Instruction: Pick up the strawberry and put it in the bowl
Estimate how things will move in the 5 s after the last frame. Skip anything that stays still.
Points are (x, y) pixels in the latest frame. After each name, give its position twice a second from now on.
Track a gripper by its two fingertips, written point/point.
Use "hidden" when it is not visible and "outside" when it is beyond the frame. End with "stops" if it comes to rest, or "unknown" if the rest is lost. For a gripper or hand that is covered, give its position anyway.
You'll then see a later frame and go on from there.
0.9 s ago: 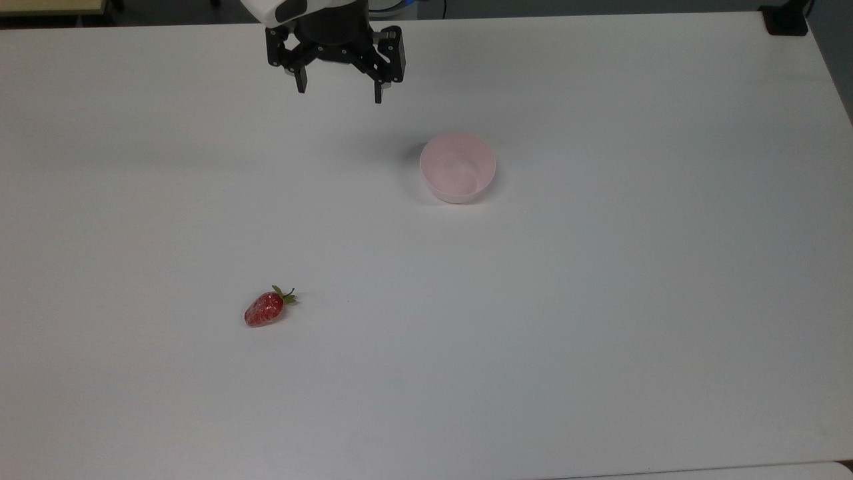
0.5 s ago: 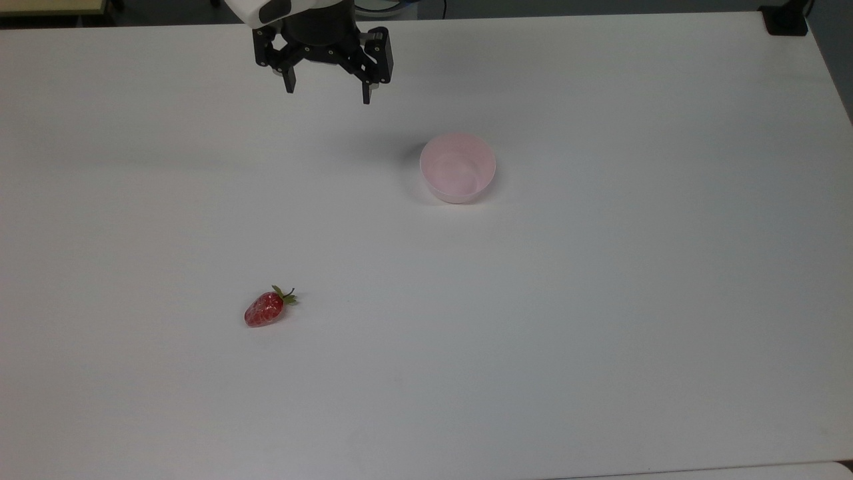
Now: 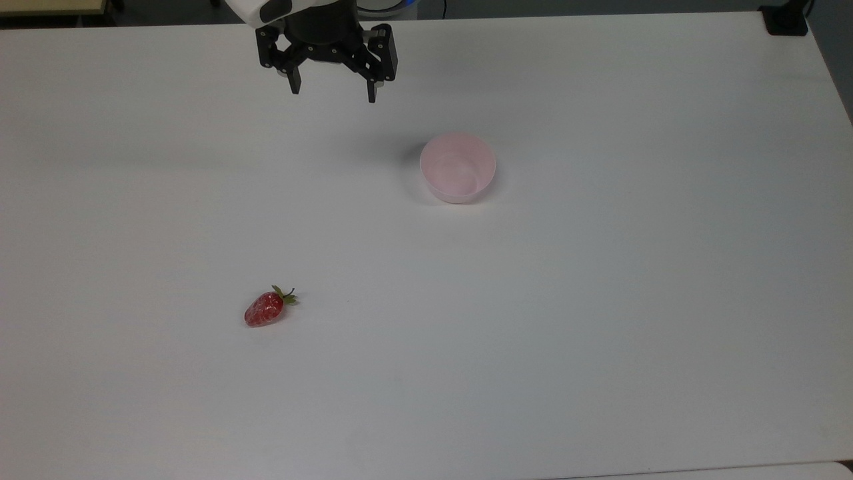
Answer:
red strawberry: (268, 308) (268, 308) (268, 308) (268, 308) (268, 308) (267, 312) (264, 313) (268, 292) (373, 199) (445, 157) (464, 177)
gripper: (299, 89)/(369, 97) (288, 169)/(347, 187) (253, 234)/(280, 275) (252, 265)/(268, 310) (249, 288)/(265, 331) (255, 301)/(270, 333) (255, 307)/(267, 329) (245, 294)/(259, 316) (364, 193)/(385, 209) (435, 155)/(457, 169) (432, 150)/(477, 178)

